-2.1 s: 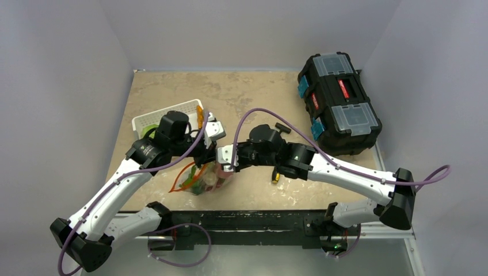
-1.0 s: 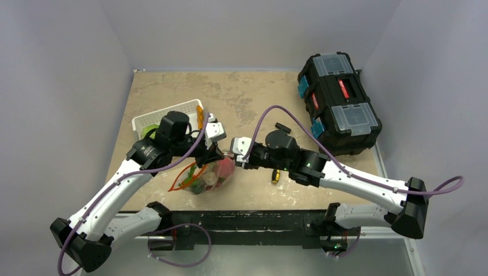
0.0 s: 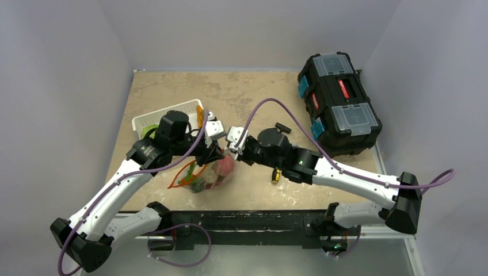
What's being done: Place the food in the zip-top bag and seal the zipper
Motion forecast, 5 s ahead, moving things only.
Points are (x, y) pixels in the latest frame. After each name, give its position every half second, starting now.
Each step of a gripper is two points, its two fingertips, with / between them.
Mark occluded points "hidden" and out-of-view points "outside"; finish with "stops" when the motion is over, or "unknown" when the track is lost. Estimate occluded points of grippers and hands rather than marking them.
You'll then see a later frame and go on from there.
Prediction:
clear zip-top bag of food with orange zipper: (204, 173) (205, 172) (206, 169) (207, 166) (206, 166) (204, 167) (204, 166) (205, 165) (213, 159) stops
robot's left gripper: (224, 153)/(225, 156) (222, 142)/(227, 152) (227, 141)/(230, 146) (228, 142)/(229, 143) (218, 143)/(219, 144) (215, 146)/(216, 147) (217, 148)/(217, 149) (215, 142)/(215, 143) (212, 137)/(213, 139) (213, 141)/(213, 142) (207, 134)/(217, 148)
robot's right gripper: (230, 148)/(231, 146) (231, 147)/(232, 146) (231, 147)/(232, 145) (234, 143)/(235, 142) (251, 132)/(252, 131) (240, 146)/(250, 133) (221, 151)/(223, 140) (220, 140)/(220, 139) (231, 133)/(232, 132) (223, 138)/(229, 128) (221, 140)/(221, 139)

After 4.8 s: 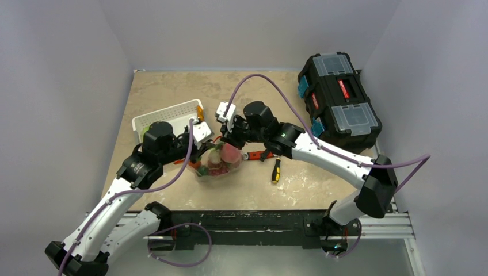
robot's left gripper: (213, 142)/(214, 144) (190, 134)/(205, 144) (189, 147)/(203, 154) (193, 140)/(208, 151) (197, 146)/(210, 158) (210, 151)/(223, 161) (196, 141)/(212, 153) (201, 141)/(209, 147) (204, 144)/(213, 150) (197, 136)/(211, 146) (199, 137)/(212, 146)

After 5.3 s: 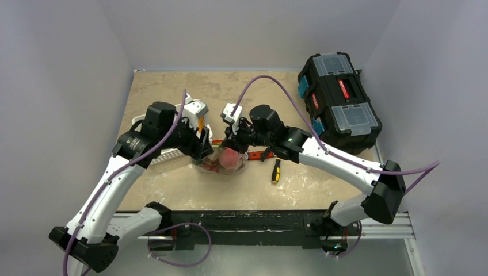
clear zip-top bag of food with orange zipper: (217, 157) (218, 157) (217, 159) (217, 159) (216, 157) (215, 156) (217, 152) (218, 139) (232, 110) (249, 83) (233, 106)
robot's left gripper: (200, 141)/(213, 150) (204, 143)/(216, 152) (206, 133)/(215, 140) (210, 138)/(216, 145) (210, 140)/(212, 142) (200, 142)/(202, 144) (183, 150)/(185, 151) (164, 155)/(183, 159) (160, 158)/(180, 162) (160, 162)/(179, 166) (157, 164)/(176, 168)
robot's right gripper: (222, 143)/(222, 142) (222, 143)/(223, 142) (221, 144)/(222, 143) (222, 145)/(222, 143) (221, 142)/(221, 141) (228, 132)/(229, 131) (231, 129)/(232, 128) (237, 122)/(238, 122) (246, 82)/(247, 81) (244, 74)/(245, 74) (219, 124)/(222, 120)

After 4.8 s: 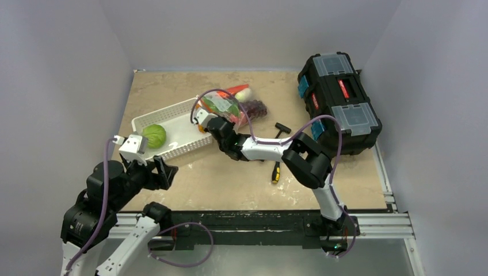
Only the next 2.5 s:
robot's left gripper: (157, 163)/(177, 167) (156, 165)/(175, 168) (155, 167)/(174, 171) (153, 169)/(172, 172) (145, 161)/(166, 166) (123, 150)/(146, 156)
robot's right gripper: (223, 117)/(223, 116) (215, 128)/(228, 117) (213, 117)/(223, 113) (224, 116)/(232, 115) (239, 102)/(257, 98) (307, 95)/(335, 92)

